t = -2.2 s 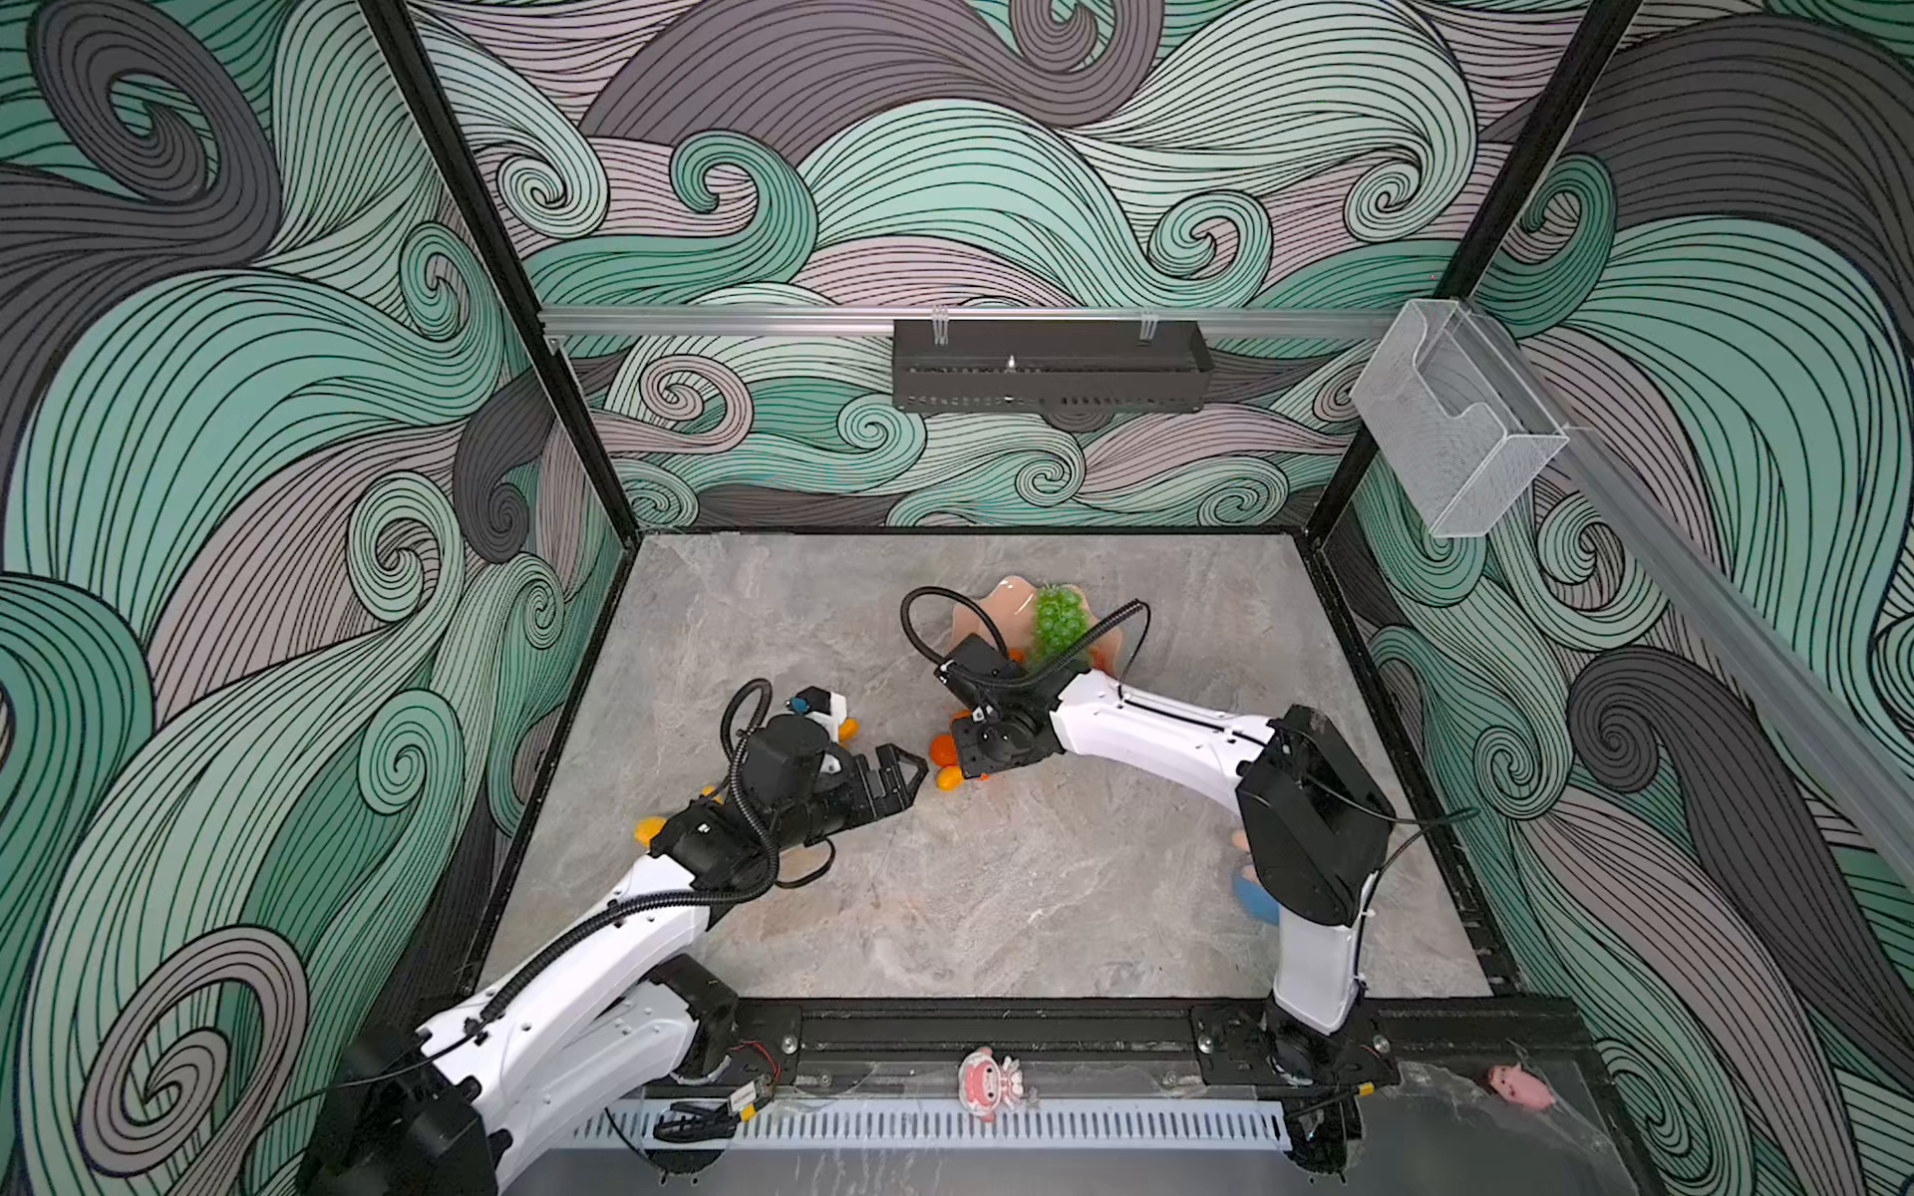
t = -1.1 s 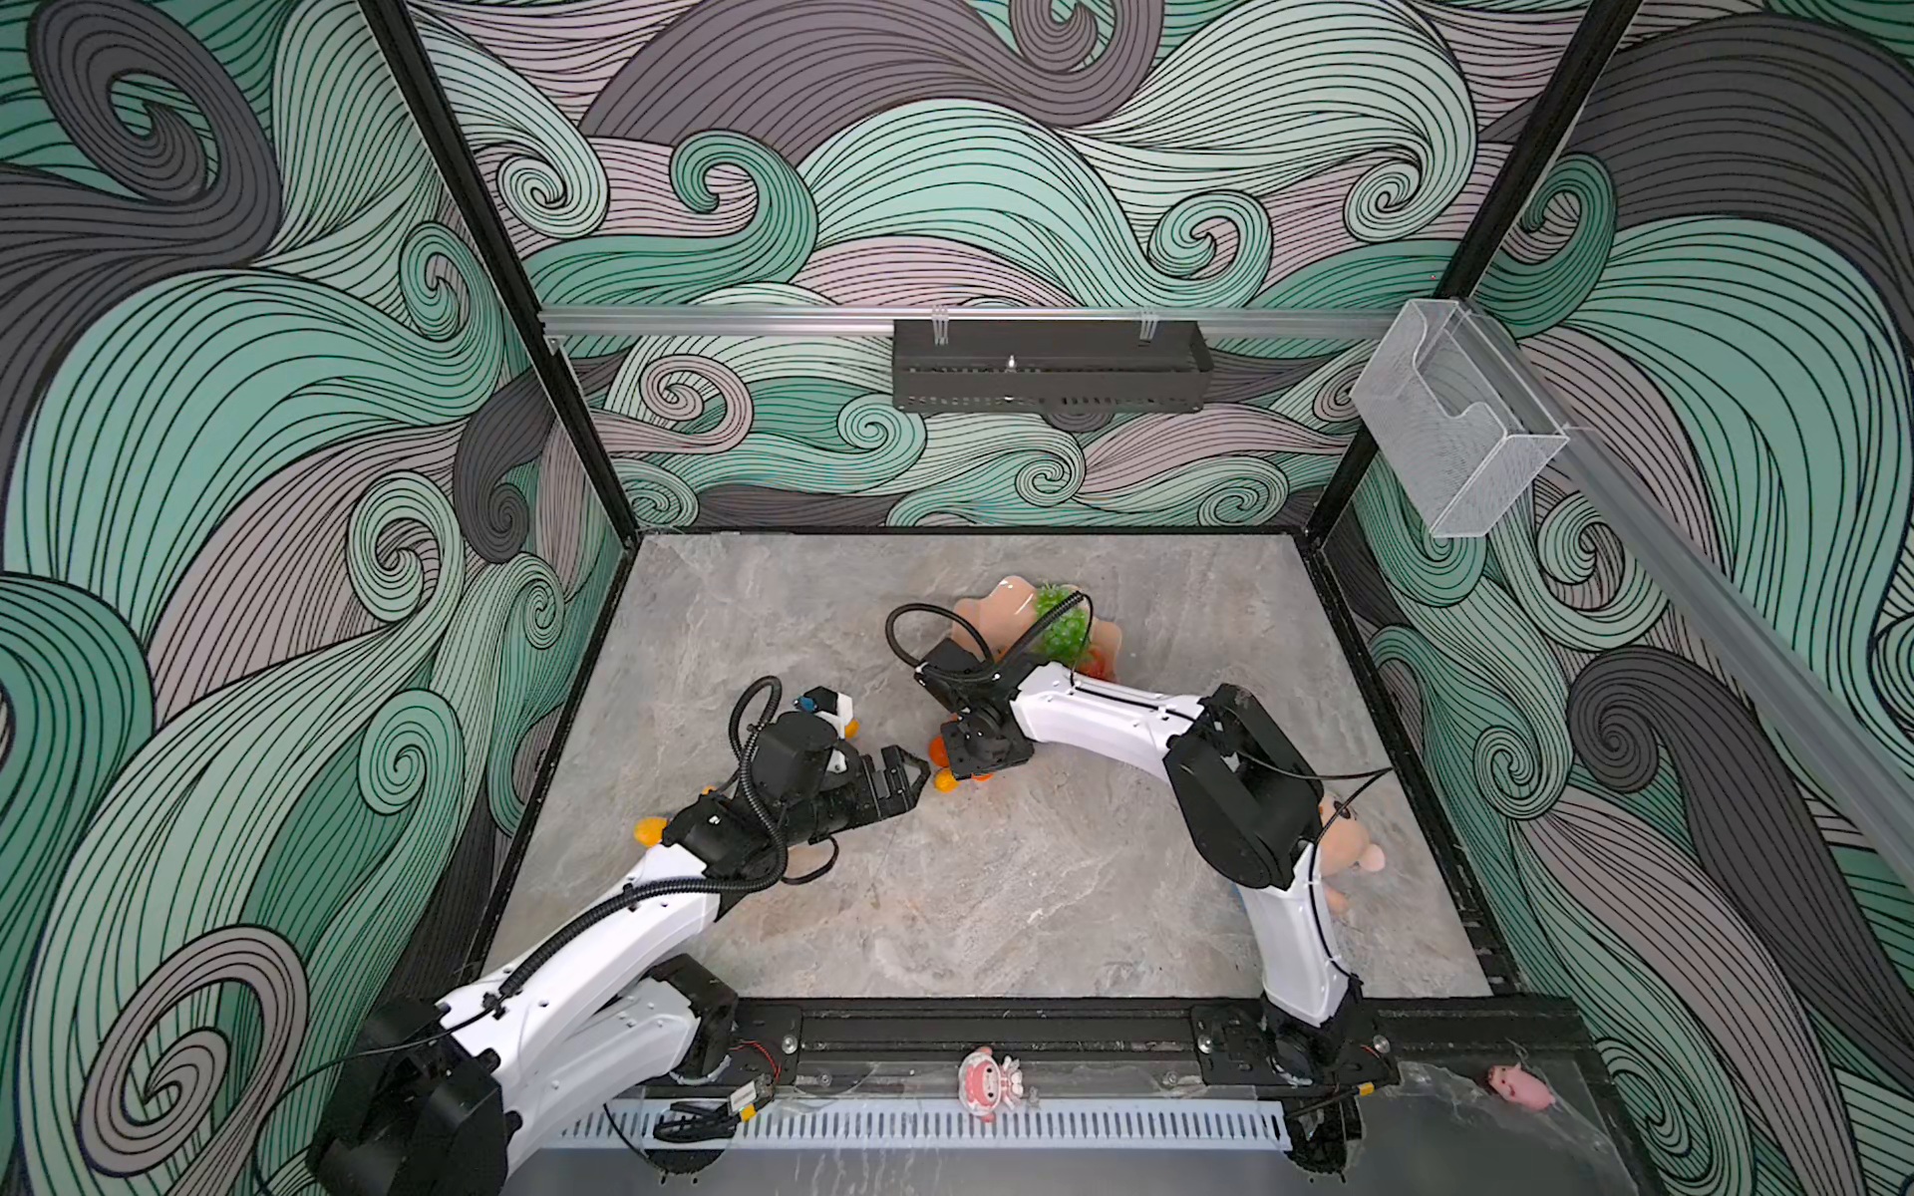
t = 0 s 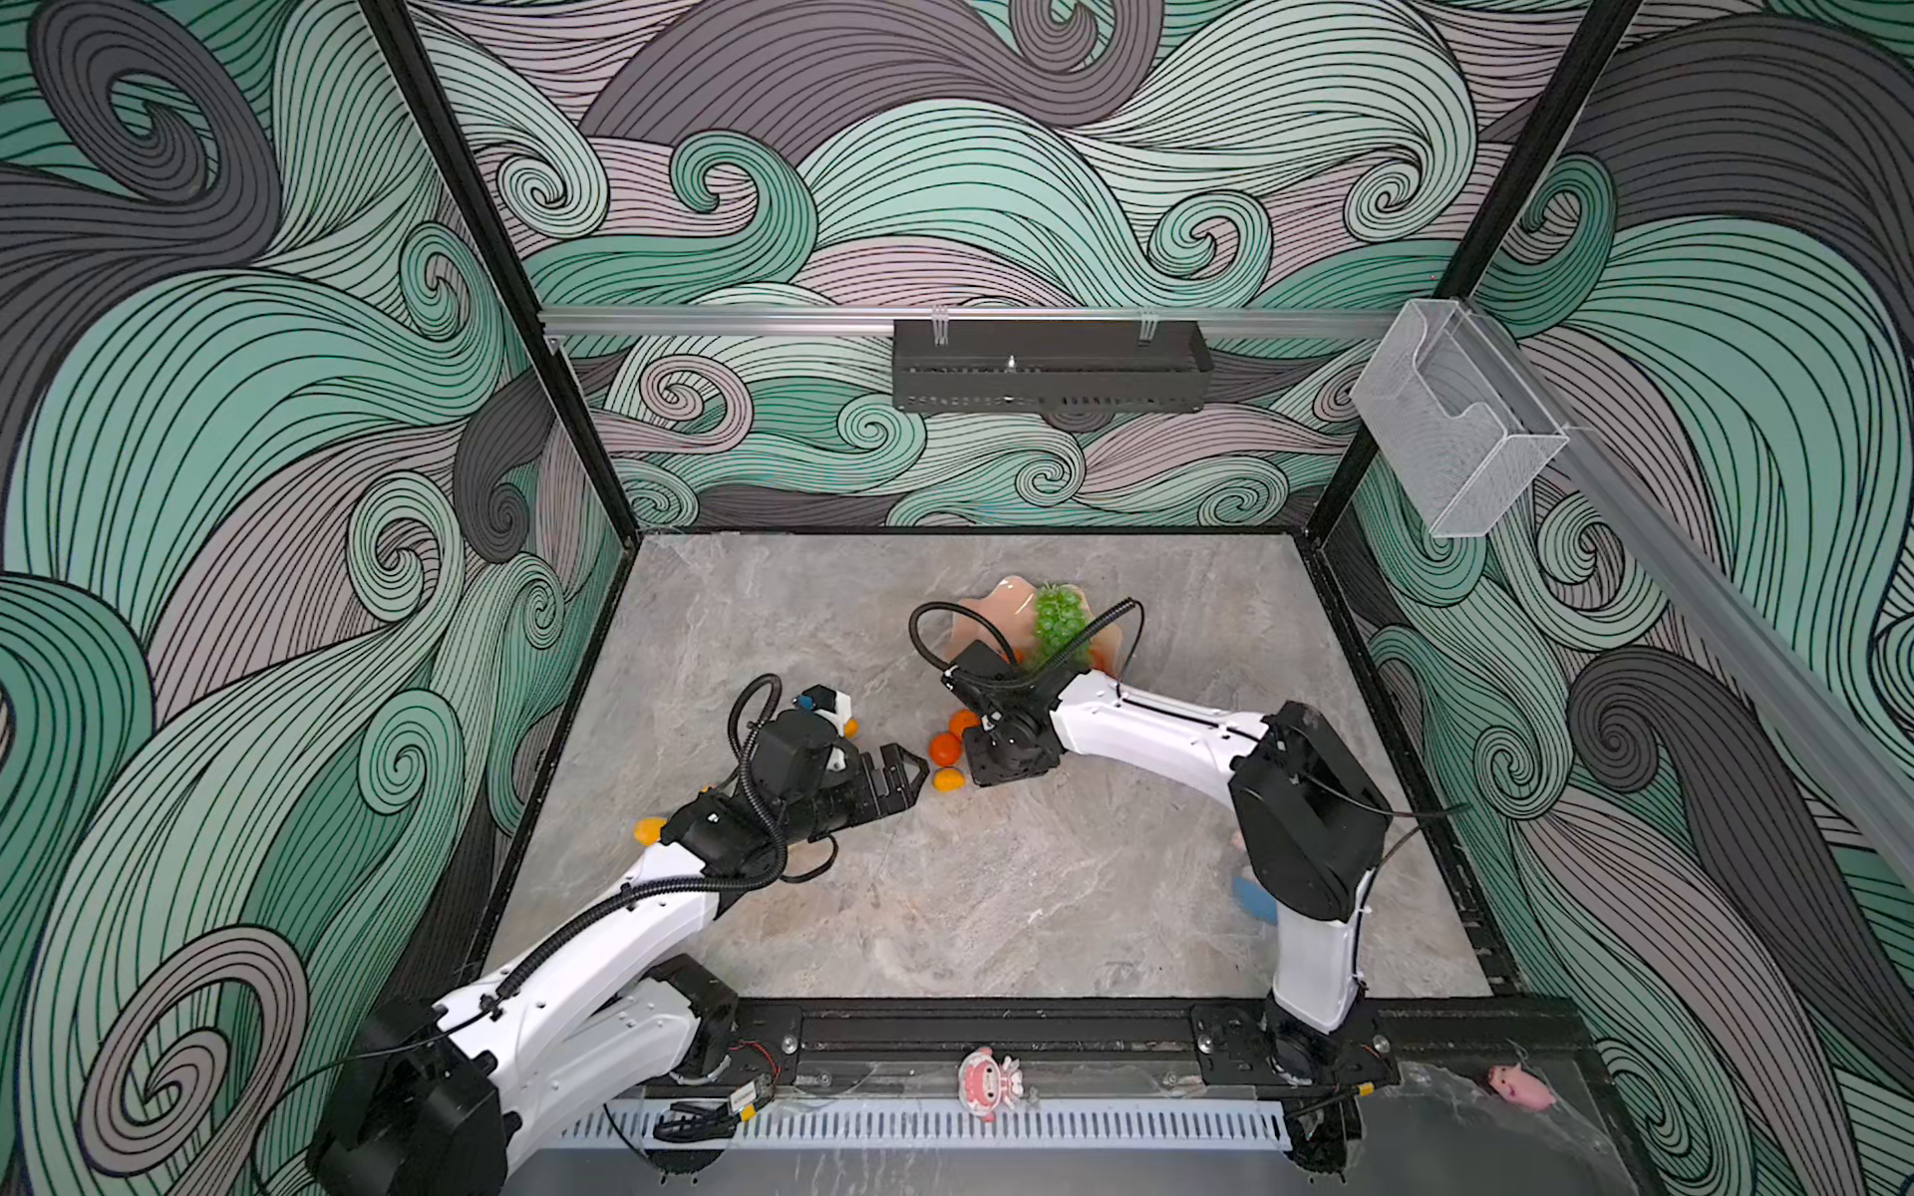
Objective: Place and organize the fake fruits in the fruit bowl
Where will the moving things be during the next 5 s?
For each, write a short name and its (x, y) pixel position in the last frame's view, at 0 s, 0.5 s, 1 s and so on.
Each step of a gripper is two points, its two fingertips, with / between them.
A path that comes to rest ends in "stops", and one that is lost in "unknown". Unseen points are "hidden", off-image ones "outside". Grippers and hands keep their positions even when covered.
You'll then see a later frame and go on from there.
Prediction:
robot's left gripper: (866, 788)/(927, 768) (863, 780)/(924, 755) (887, 727)/(949, 700) (913, 678)/(974, 651) (911, 650)/(968, 620) (918, 650)/(972, 621) (919, 652)/(974, 624) (920, 658)/(975, 630) (918, 679)/(975, 656) (897, 762)/(955, 746) (872, 801)/(929, 779)
robot's right gripper: (983, 770)/(1010, 765) (990, 749)/(1017, 746) (1017, 704)/(1043, 705) (1013, 649)/(1038, 650) (999, 626)/(1023, 626) (993, 628)/(1016, 626) (992, 635)/(1020, 632) (993, 633)/(1023, 629) (992, 625)/(1026, 618) (977, 712)/(1011, 702) (935, 749)/(970, 742)

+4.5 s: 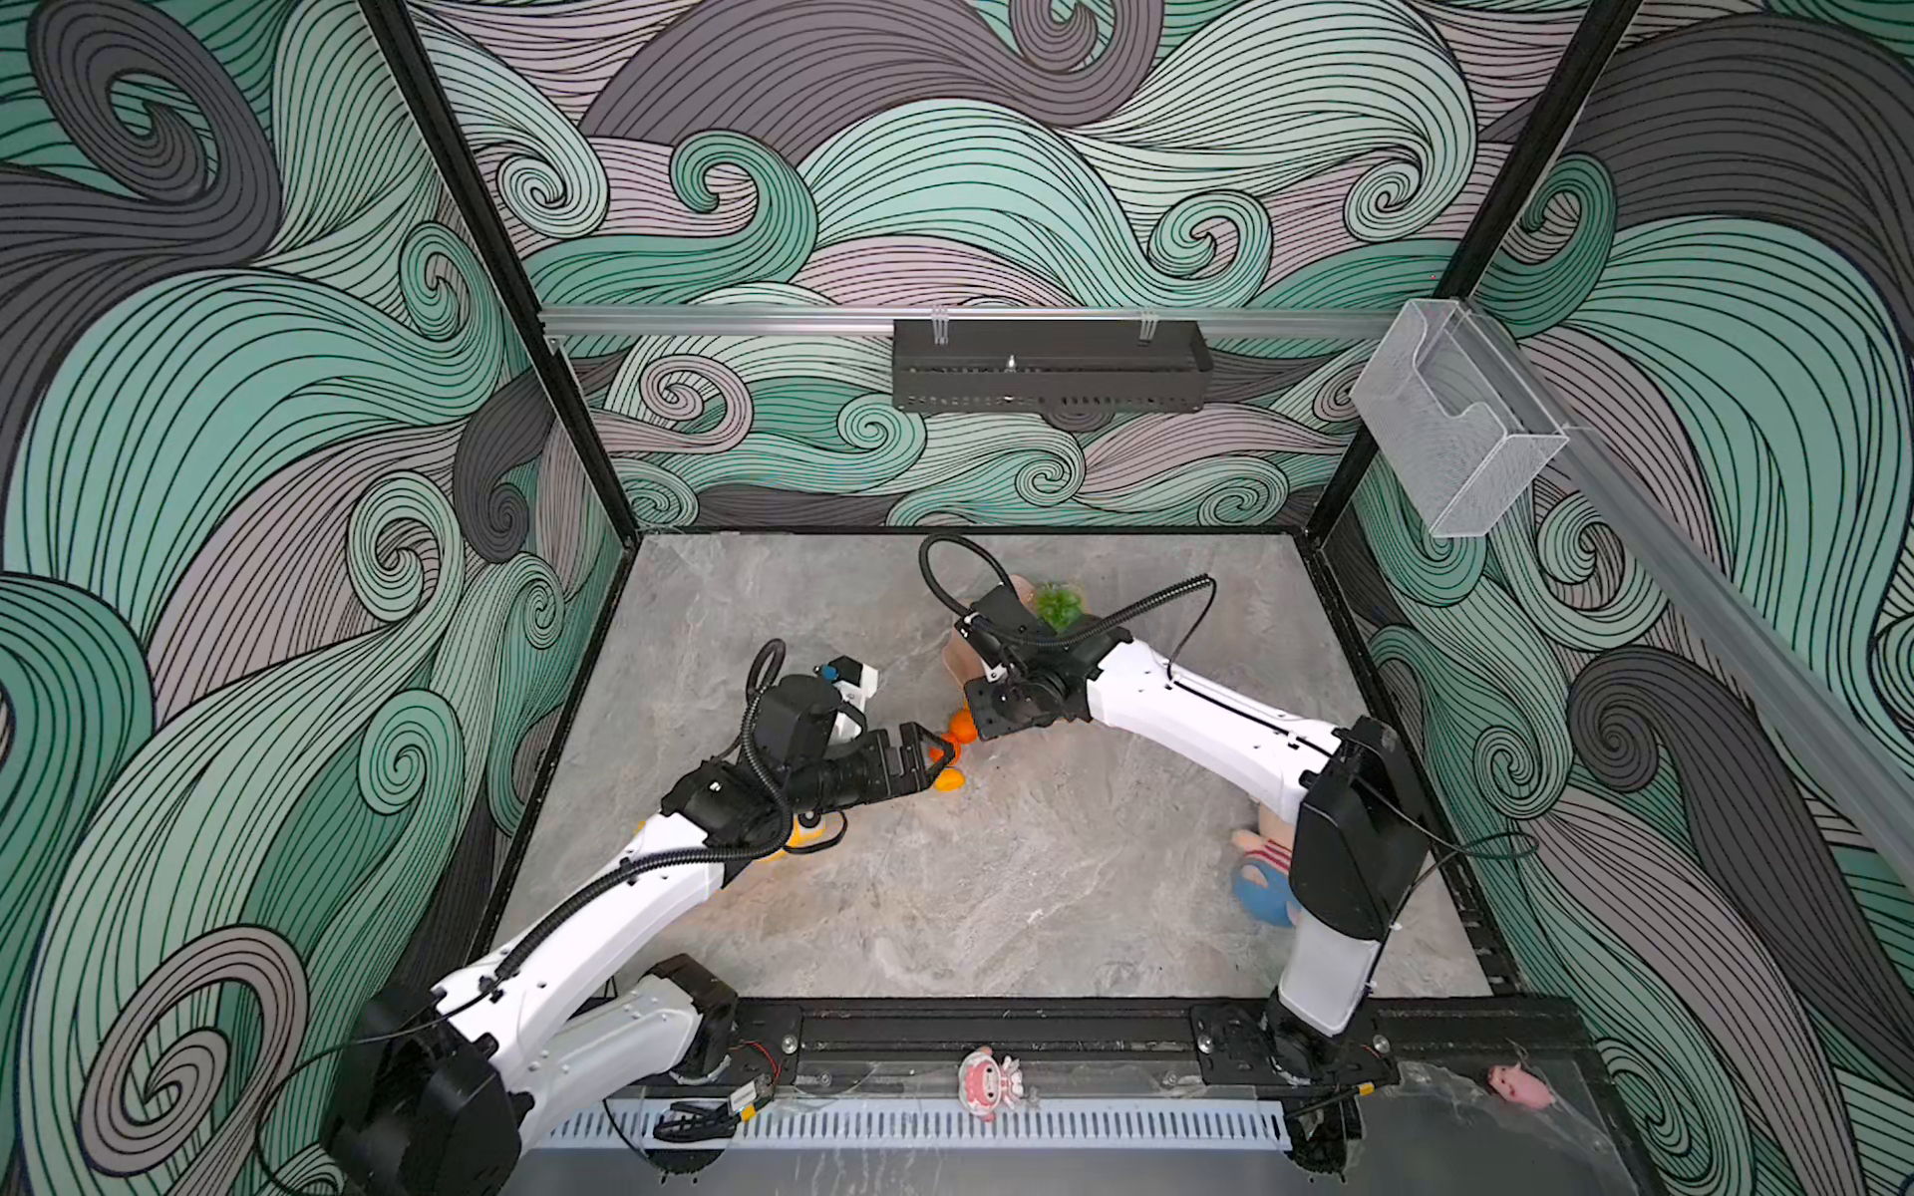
robot's left gripper: (895, 768)/(953, 751) (869, 801)/(927, 778) (849, 794)/(902, 762) (842, 787)/(891, 751) (845, 793)/(894, 757) (847, 794)/(897, 758) (846, 797)/(896, 761) (840, 793)/(891, 757) (843, 772)/(894, 736) (859, 737)/(908, 702) (889, 687)/(937, 652)
robot's right gripper: (976, 717)/(1009, 706) (934, 749)/(969, 743) (931, 755)/(965, 751) (928, 747)/(964, 745) (922, 746)/(961, 744) (924, 746)/(959, 744) (928, 747)/(957, 745) (928, 745)/(954, 744) (935, 726)/(962, 725) (964, 701)/(990, 700) (987, 638)/(1011, 638)

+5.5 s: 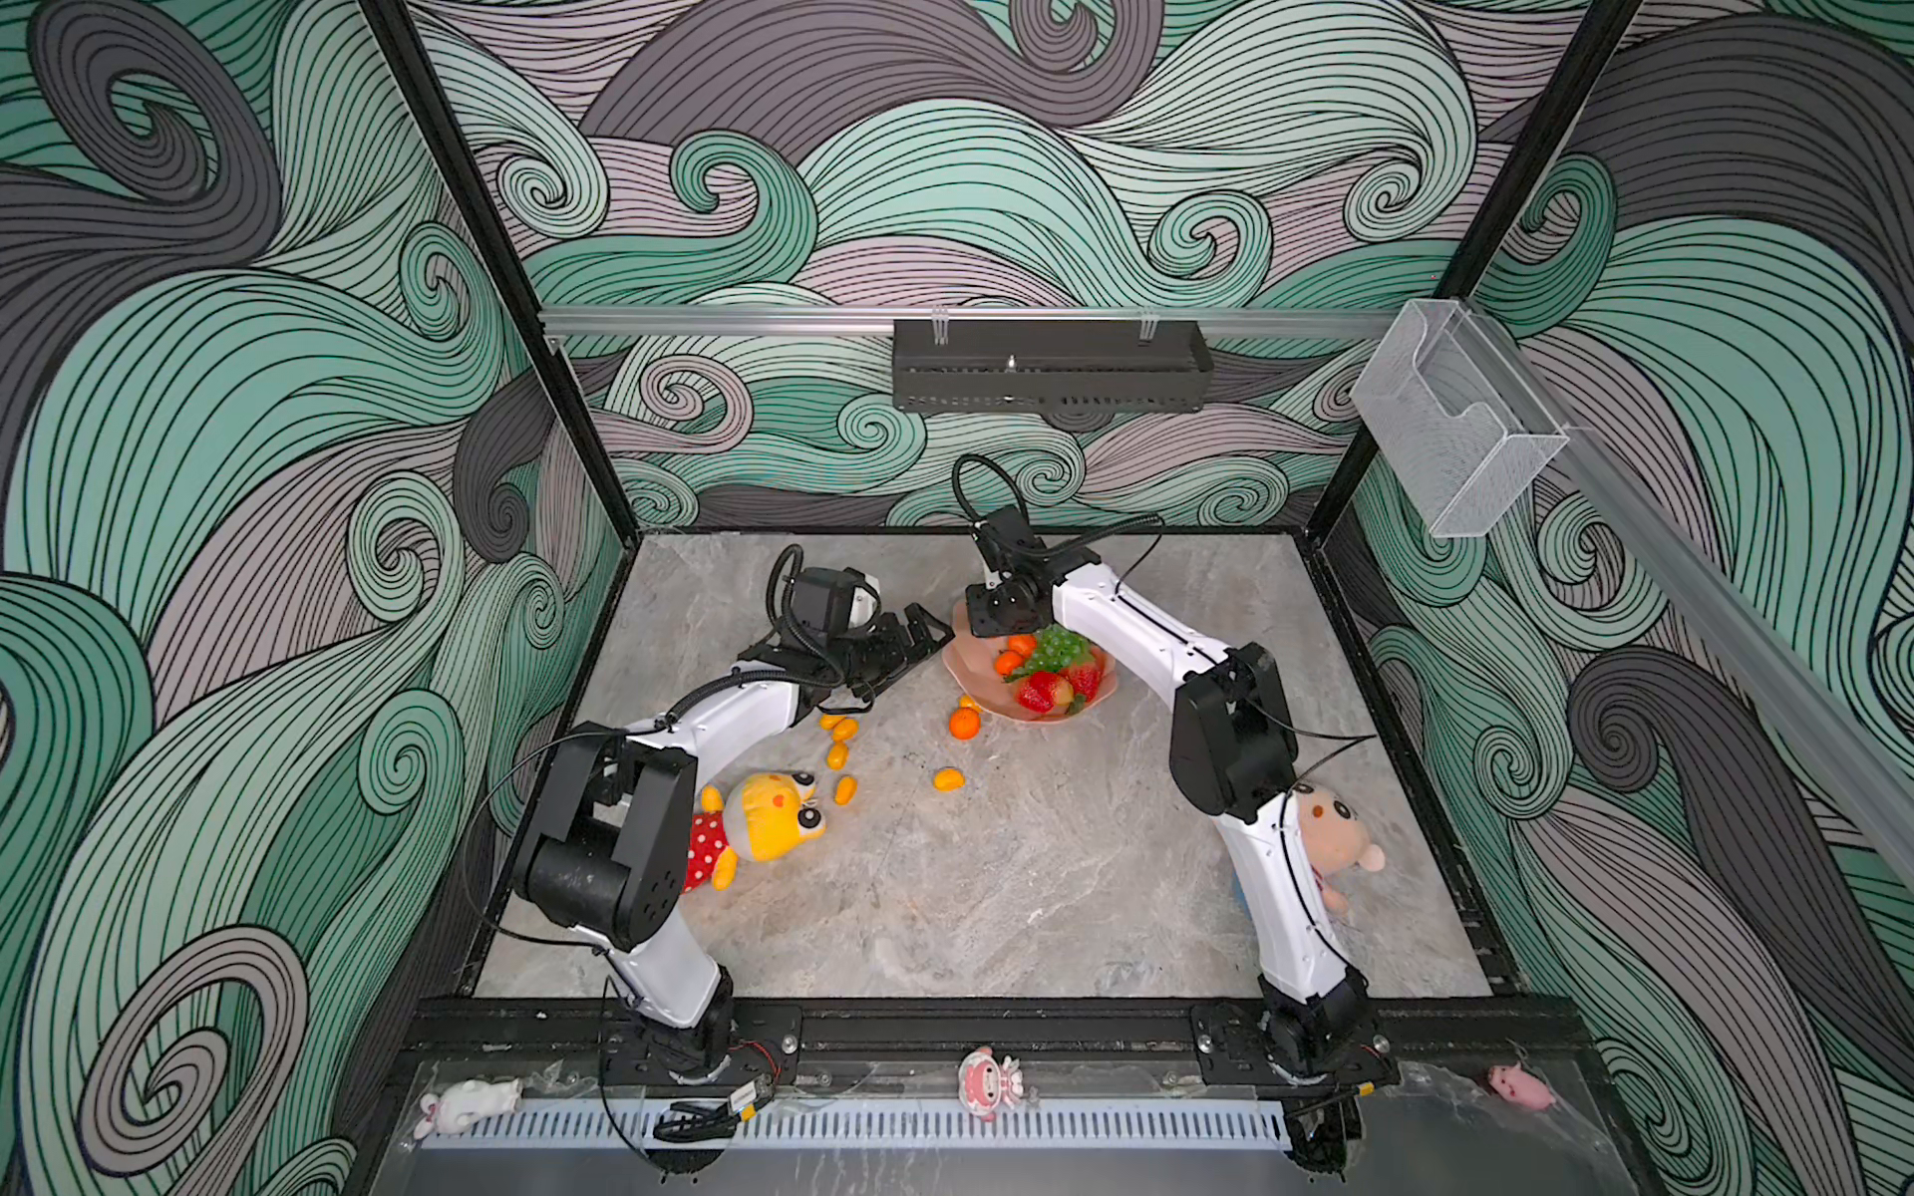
robot's left gripper: (907, 668)/(953, 634) (913, 664)/(958, 630) (915, 660)/(959, 627) (906, 665)/(952, 633) (879, 705)/(932, 677) (875, 756)/(930, 732) (862, 777)/(918, 750) stops
robot's right gripper: (978, 620)/(1000, 618) (980, 624)/(1002, 621) (977, 626)/(1005, 622) (978, 622)/(1010, 617) (981, 642)/(1016, 635) (965, 720)/(1002, 709) (953, 751)/(988, 738) (941, 739)/(976, 725) stops

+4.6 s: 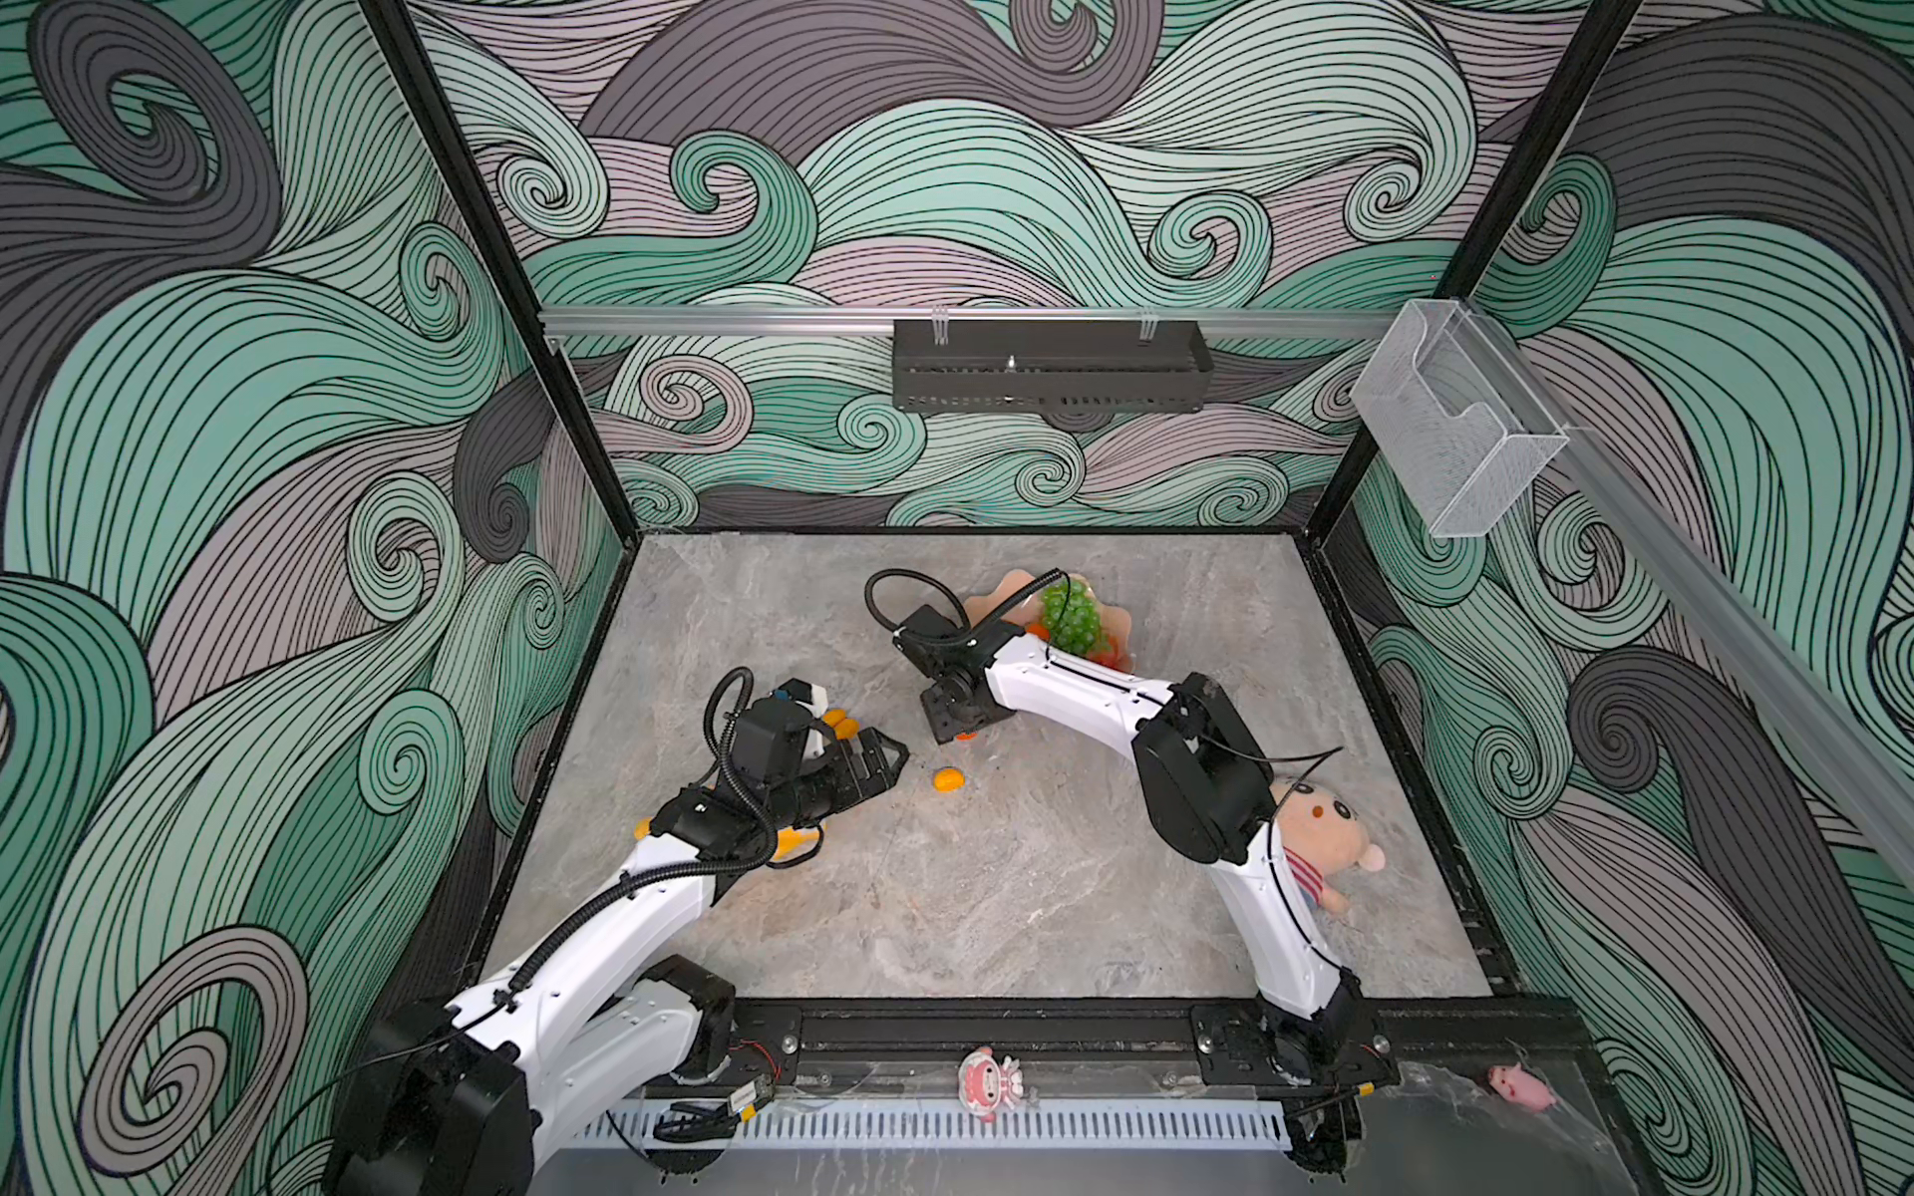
round orange fruit: (963, 724) hidden hidden hidden hidden hidden hidden hidden hidden hidden (1023, 616)
robot's left gripper: (850, 780)/(907, 752) (852, 780)/(908, 751) (855, 778)/(911, 750) (855, 779)/(911, 751) (859, 771)/(916, 744) (879, 736)/(936, 711) (907, 687)/(961, 661) (931, 645)/(982, 617) stops
robot's right gripper: (947, 724)/(987, 708) (946, 726)/(980, 712) (947, 728)/(979, 715) (951, 730)/(979, 719) (961, 723)/(990, 714) (991, 693)/(1022, 688) (1029, 653)/(1060, 652) (1015, 615)/(1043, 614) (1004, 600)/(1031, 599) stops

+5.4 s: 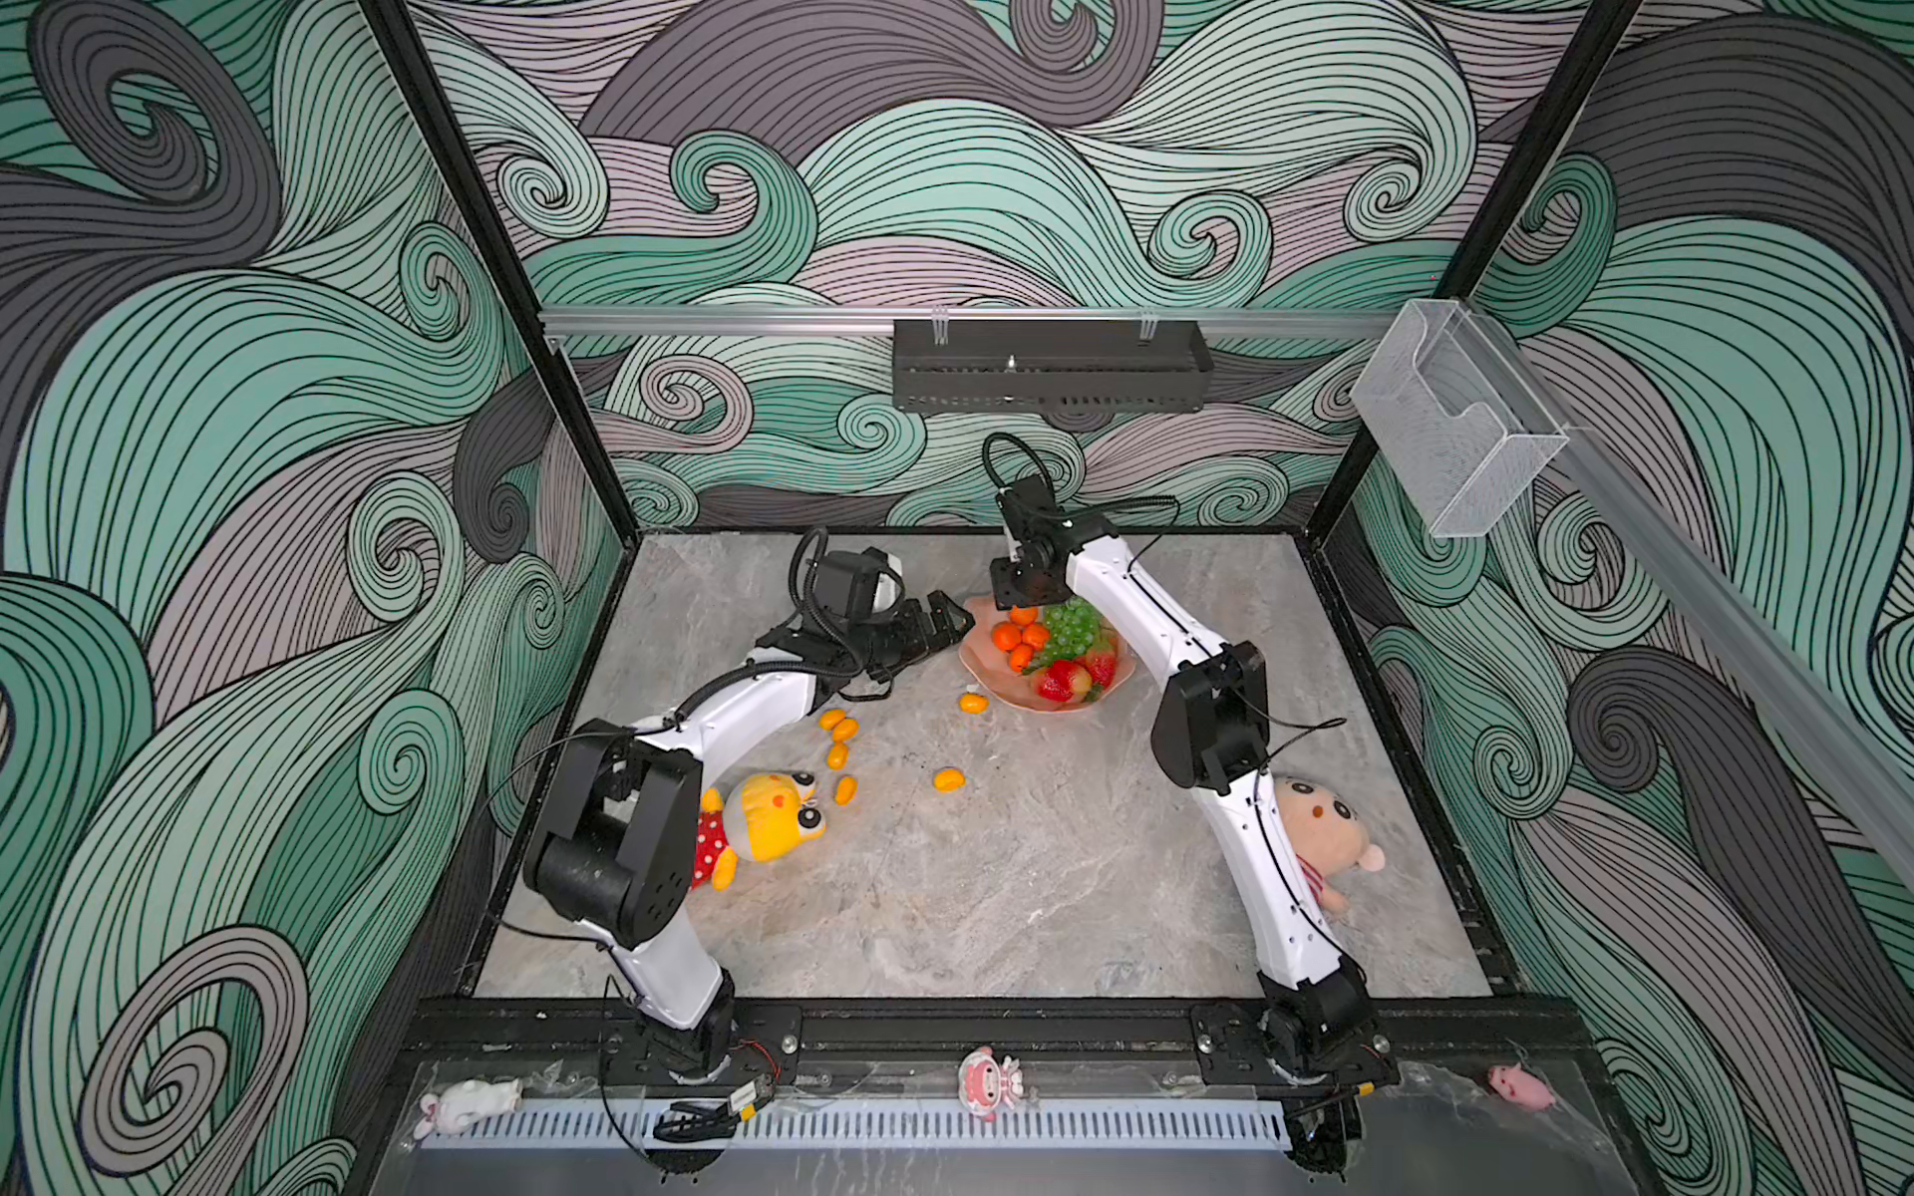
robot's left gripper: (922, 649)/(974, 621) (887, 711)/(944, 688) (856, 776)/(918, 756) (850, 789)/(913, 768) (839, 788)/(900, 764) (824, 780)/(878, 745) stops
robot's right gripper: (1000, 596)/(1033, 591) (986, 628)/(1021, 621) (969, 720)/(1015, 702) (963, 750)/(992, 719) (960, 769)/(969, 735) (945, 782)/(948, 749) (944, 800)/(943, 767) (947, 803)/(947, 777) (947, 798)/(946, 779) stops

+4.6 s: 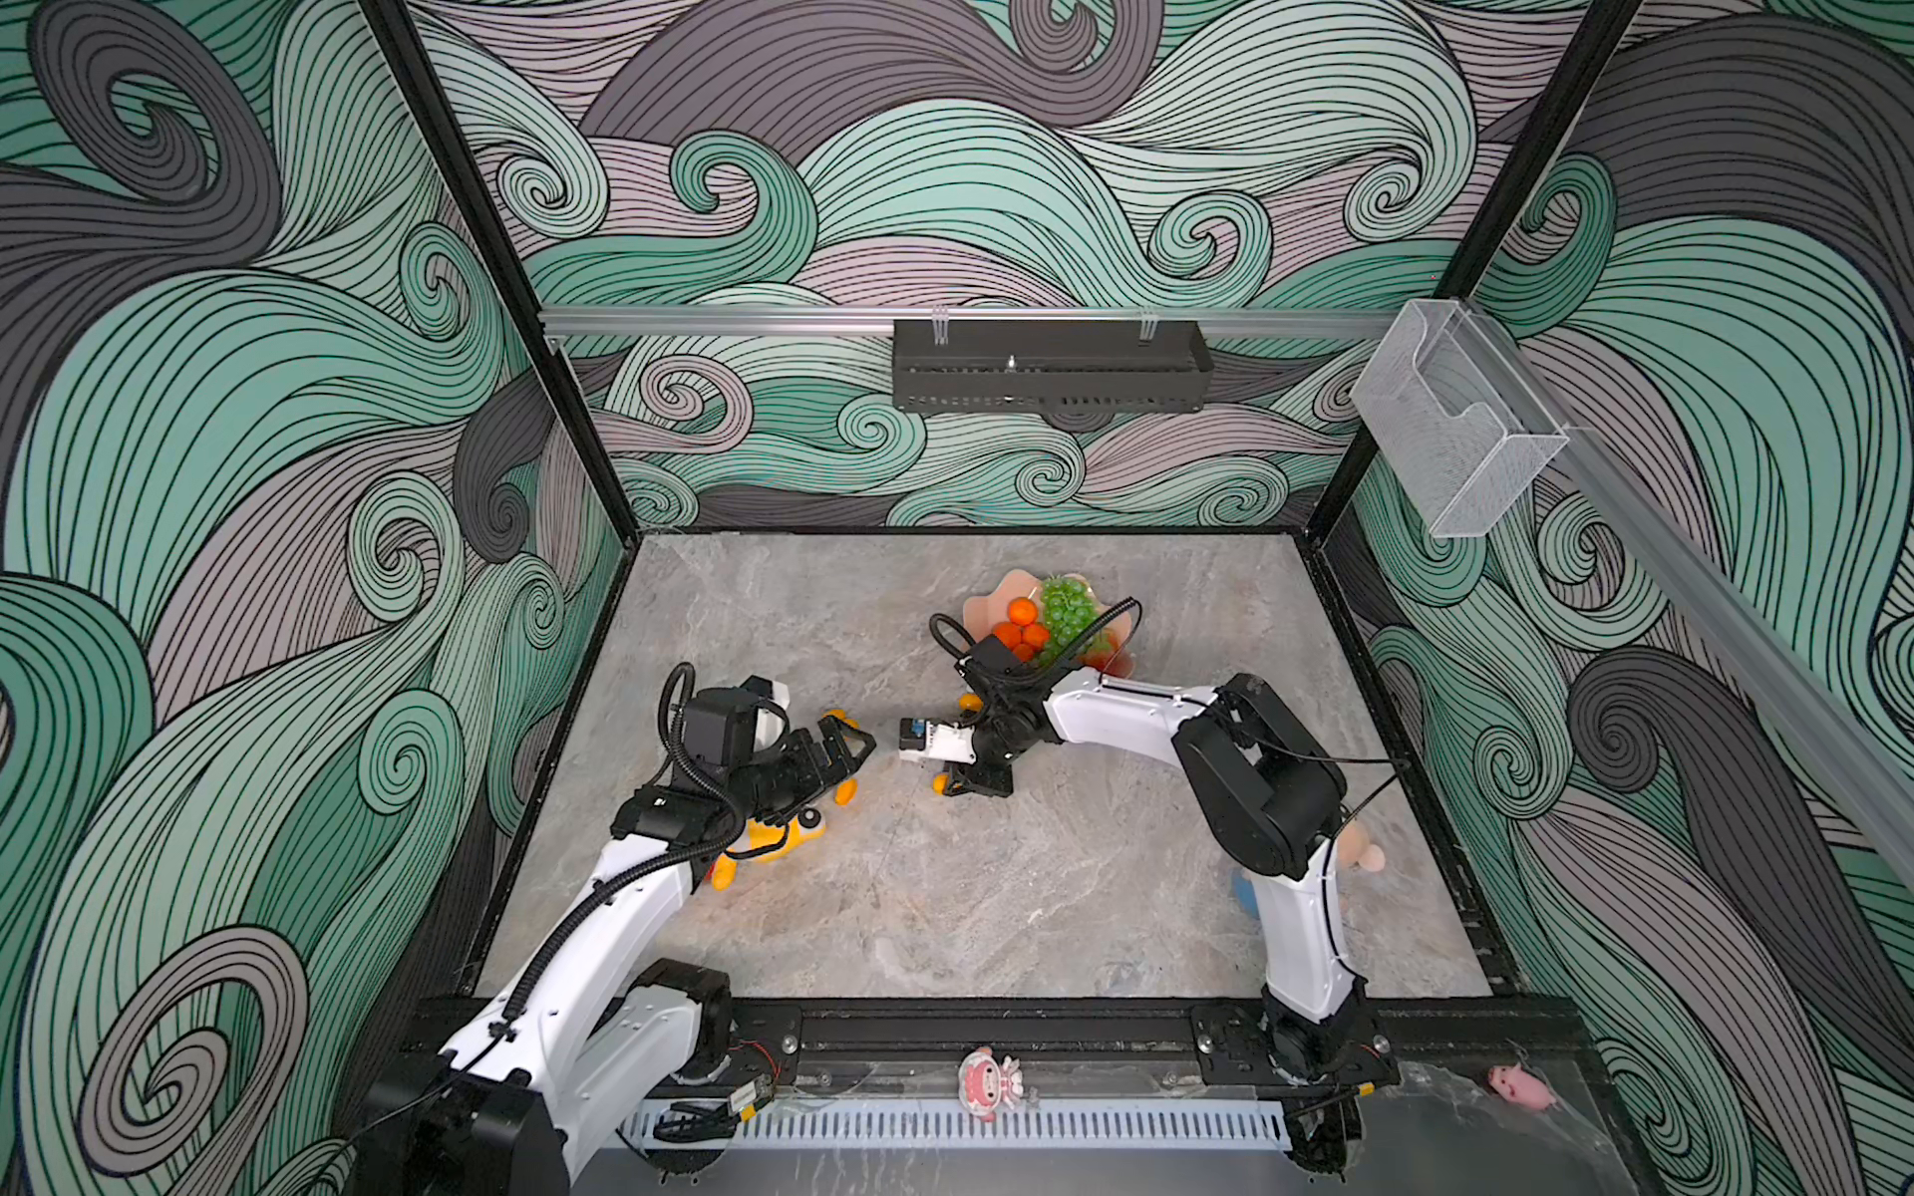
small yellow-orange kumquat: (945, 783) (939, 762) (981, 667) (1004, 640) (1001, 653) (999, 659) (1001, 665) hidden hidden hidden hidden
robot's left gripper: (823, 779)/(873, 742) (823, 771)/(875, 736) (864, 725)/(916, 694) (910, 686)/(963, 657) (916, 671)/(969, 641) (915, 674)/(968, 644) (909, 679)/(965, 651) (886, 690)/(949, 670) (834, 768)/(900, 748) (821, 761)/(885, 733) (815, 756)/(871, 719)
robot's right gripper: (946, 793)/(946, 781) (941, 774)/(942, 763) (977, 678)/(982, 669) (999, 648)/(1006, 641) (995, 663)/(1002, 657) (993, 674)/(1002, 665) (991, 671)/(1006, 657) (989, 670)/(1002, 656) (995, 708)/(1010, 697) (961, 739)/(972, 729) (943, 726)/(958, 711)

